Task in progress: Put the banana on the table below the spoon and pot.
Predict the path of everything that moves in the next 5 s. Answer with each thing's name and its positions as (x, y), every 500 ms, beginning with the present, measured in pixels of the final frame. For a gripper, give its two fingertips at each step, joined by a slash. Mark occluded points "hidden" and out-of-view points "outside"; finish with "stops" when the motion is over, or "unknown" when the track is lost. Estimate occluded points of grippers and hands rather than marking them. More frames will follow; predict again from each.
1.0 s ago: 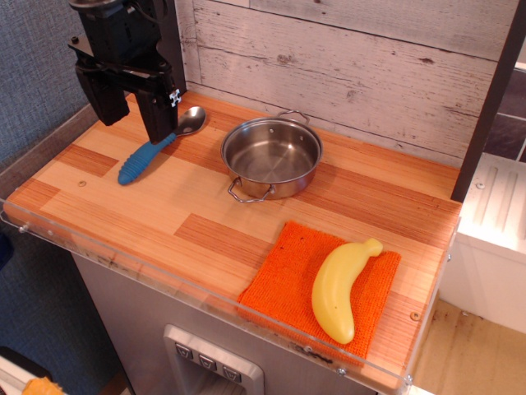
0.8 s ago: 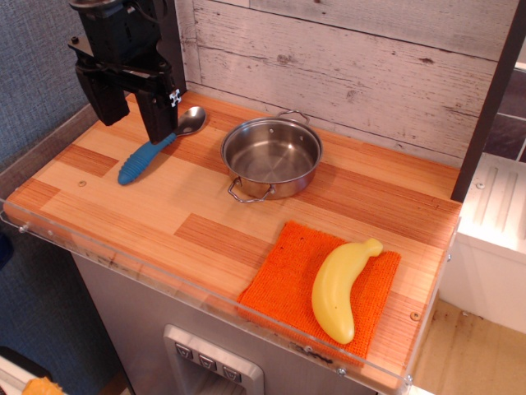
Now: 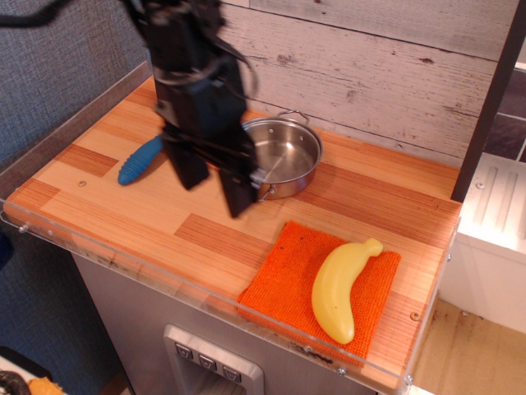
yellow toy banana: (337, 286) (337, 286) (337, 286) (340, 288) (345, 281) (253, 198) (141, 188) (126, 194) (137, 197) stops
black robot gripper: (195, 184)/(241, 211) (252, 222)/(305, 255) (301, 259)/(358, 301) (317, 268)/(362, 300) (331, 267)/(370, 293) (242, 190)/(276, 208) (135, 178)/(163, 195) (118, 186)/(146, 202) (129, 190)/(156, 206) (107, 179)/(147, 200) (83, 135)/(131, 151)

